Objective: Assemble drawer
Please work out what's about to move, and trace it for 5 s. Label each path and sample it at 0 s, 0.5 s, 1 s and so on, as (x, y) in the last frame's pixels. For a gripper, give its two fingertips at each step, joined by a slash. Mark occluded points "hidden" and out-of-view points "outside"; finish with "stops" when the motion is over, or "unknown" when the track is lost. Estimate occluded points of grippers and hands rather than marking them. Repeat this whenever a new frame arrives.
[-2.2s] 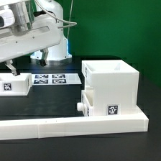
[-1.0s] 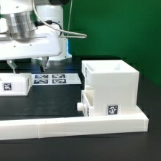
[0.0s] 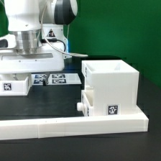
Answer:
white drawer with knob: (11, 84) (12, 84) (13, 84) (18, 83) (28, 80) (30, 82) (35, 81) (39, 83) (43, 85) (47, 86) (53, 89)
gripper: (20, 87)/(42, 86) (22, 87)/(37, 86) (29, 86)/(30, 86) (30, 85)/(32, 85) (43, 79)/(45, 78) (43, 78)/(44, 78) (41, 76)/(42, 75) (41, 78)/(42, 77) (41, 79)/(42, 78) (48, 84)/(49, 83) (49, 86)/(49, 85)

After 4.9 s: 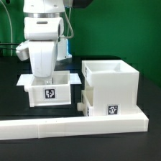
white drawer with knob: (50, 88) (67, 93) (66, 93) (71, 92) (75, 91) (78, 90) (78, 90) (78, 90) (78, 90) (78, 90) (81, 90)
gripper: (48, 85)/(49, 84) (59, 89)/(59, 89) (58, 89)/(58, 89) (60, 86)/(60, 86) (66, 87)/(66, 86) (71, 87)/(71, 86) (67, 83)/(66, 76) (53, 68)/(52, 58) (43, 71)/(43, 61) (40, 82)/(39, 71) (46, 91)/(46, 78)

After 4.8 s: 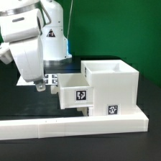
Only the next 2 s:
white drawer with knob: (78, 90) (87, 90) (101, 89) (105, 89) (107, 89)
gripper: (42, 89)/(41, 77) (54, 90)/(55, 77) (67, 89)/(69, 76) (73, 89)/(75, 75) (63, 85)/(66, 71)

